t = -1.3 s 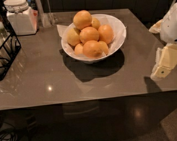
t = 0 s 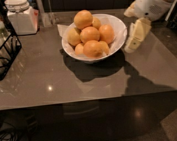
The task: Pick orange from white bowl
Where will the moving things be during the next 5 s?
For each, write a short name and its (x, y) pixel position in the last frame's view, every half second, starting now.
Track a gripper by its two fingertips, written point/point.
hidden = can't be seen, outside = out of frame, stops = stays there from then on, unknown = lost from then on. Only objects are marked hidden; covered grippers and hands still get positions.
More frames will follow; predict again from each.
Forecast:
orange: (83, 20) (83, 20) (83, 20) (83, 20) (80, 20) (77, 19) (80, 21) stops
robot gripper: (128, 51)/(125, 14) (128, 46)/(125, 7) (116, 43)/(113, 8) (100, 43)/(95, 13) (91, 43)/(86, 15) (87, 41)/(83, 15) (89, 35)/(89, 6) (94, 31)/(97, 2) (90, 32)/(94, 6) (82, 34)/(83, 12) (76, 33)/(78, 14)

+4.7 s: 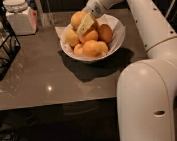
orange: (80, 21) (80, 21) (80, 21) (79, 21) (81, 20) (84, 18) (87, 16) (87, 16) (87, 17) (90, 15) (95, 12)
robot gripper: (79, 34)/(80, 13) (75, 32)/(77, 14) (74, 31)/(76, 15) (73, 30)/(76, 15) (75, 28)/(78, 14) (79, 26)/(82, 12) (82, 24)/(85, 10) (82, 25)/(86, 11) (82, 25)/(86, 11) (85, 23)/(88, 9) (90, 20)/(93, 6)

